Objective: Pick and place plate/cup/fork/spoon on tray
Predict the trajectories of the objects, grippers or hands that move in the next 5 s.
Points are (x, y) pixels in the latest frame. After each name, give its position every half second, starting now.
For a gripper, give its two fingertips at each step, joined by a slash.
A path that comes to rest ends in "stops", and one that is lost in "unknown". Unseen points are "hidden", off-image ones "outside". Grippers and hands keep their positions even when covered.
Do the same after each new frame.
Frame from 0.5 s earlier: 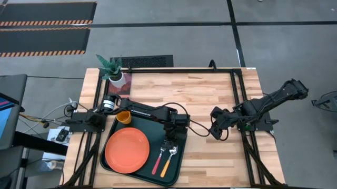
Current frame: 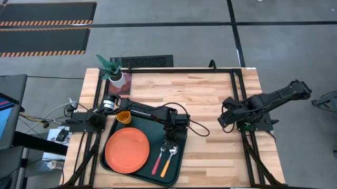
robot's left gripper: (175, 146)/(175, 146) (175, 144)/(175, 144) (176, 145)/(176, 145) (175, 144)/(175, 145) (175, 142)/(175, 144) (185, 119)/(184, 120) (144, 77)/(143, 81) (128, 91)/(128, 93) (131, 100)/(130, 102) (128, 104)/(128, 106) (132, 108)/(132, 110)
robot's right gripper: (220, 118)/(226, 113) (220, 117)/(226, 112) (220, 116)/(226, 112) (220, 116)/(226, 112) (220, 116)/(226, 112) (221, 104)/(224, 97) (240, 84)/(240, 76) (232, 93)/(231, 87) (218, 102)/(218, 97) (215, 105)/(214, 100) (211, 108)/(211, 102)

